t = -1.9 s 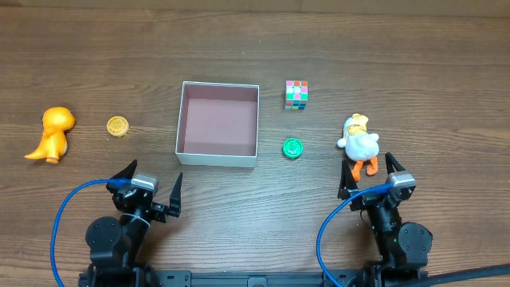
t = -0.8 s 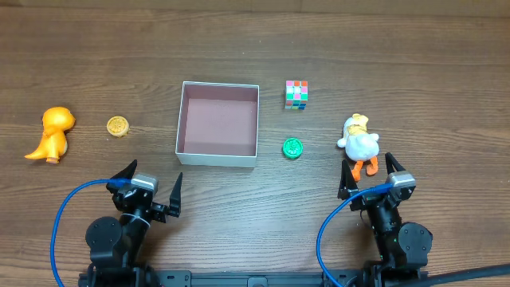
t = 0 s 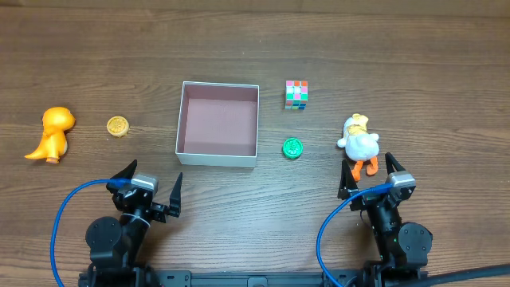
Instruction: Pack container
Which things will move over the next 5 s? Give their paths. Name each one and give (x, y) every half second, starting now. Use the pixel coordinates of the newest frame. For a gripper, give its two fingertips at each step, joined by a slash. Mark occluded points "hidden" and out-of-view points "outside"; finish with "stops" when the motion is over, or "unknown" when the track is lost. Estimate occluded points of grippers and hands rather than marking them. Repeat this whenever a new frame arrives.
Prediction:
robot's right gripper: (345, 162)/(385, 155) (345, 162)/(385, 155) (344, 162)/(385, 154) (351, 157)/(394, 149) (358, 121)/(403, 116) (357, 84)/(400, 81) (342, 124)/(379, 123) (341, 142)/(378, 142) (337, 137)/(372, 138) (313, 101)/(346, 103) (284, 92)/(320, 89)

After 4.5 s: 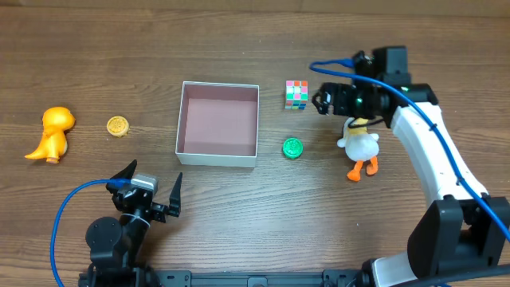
robot's right gripper: (313, 101)/(346, 103) (284, 92)/(320, 89) (288, 86)/(324, 88) (291, 82)/(328, 81) (279, 87)/(315, 83) (282, 90)/(317, 85) stops

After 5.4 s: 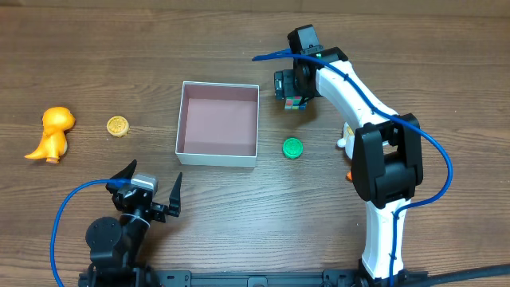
multicolored puzzle cube: (296, 95) (297, 95) (298, 96) (300, 82) (275, 71) (242, 88) (242, 94) (241, 100) (241, 105) stops
robot's right gripper: (282, 90)/(314, 88) (287, 90)/(308, 89) (289, 90)/(308, 89) (289, 75)/(309, 74) (263, 63)/(286, 63) (232, 77)/(255, 78) (231, 88)/(253, 88) (233, 93)/(255, 92) (232, 100)/(252, 100) stops

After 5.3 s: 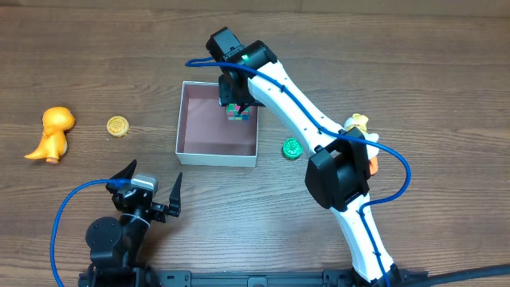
robot's right gripper: (230, 99)/(255, 99) (232, 95)/(247, 94) (220, 100)/(220, 100) (219, 102)/(219, 102) (225, 109)/(225, 109) (228, 106)/(228, 106) (223, 104)/(223, 104) (225, 100)/(225, 100) (226, 99)/(227, 99) (227, 99)/(227, 99) (224, 103)/(225, 102)

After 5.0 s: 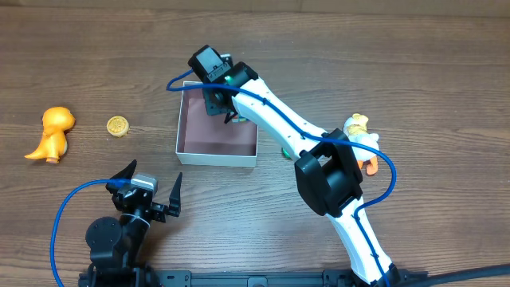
robot's right gripper: (224, 103)/(225, 102) (226, 103)/(227, 103) (231, 100)/(232, 100) (233, 99)/(234, 99) (234, 100)/(236, 100) (233, 92)/(234, 92) (257, 61)/(263, 61) (317, 51)/(334, 52) (348, 110)/(389, 113) (347, 141)/(386, 137) (339, 139)/(376, 135)

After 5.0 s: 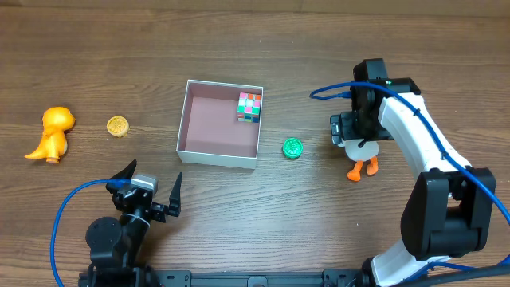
white plush duck: (360, 145) (360, 145) (360, 146) (359, 147) (360, 115) (322, 82) (263, 84) (244, 99) (244, 114) (247, 122) (244, 120)
robot's right gripper: (339, 139)/(376, 135) (345, 140)/(380, 140) (345, 140)/(376, 140) (349, 149)/(369, 149) (357, 132)/(369, 133) (320, 69)/(332, 71) (250, 95)/(262, 95) (238, 111)/(248, 112) (240, 121)/(250, 122) (240, 126)/(255, 127) (235, 128)/(247, 129)

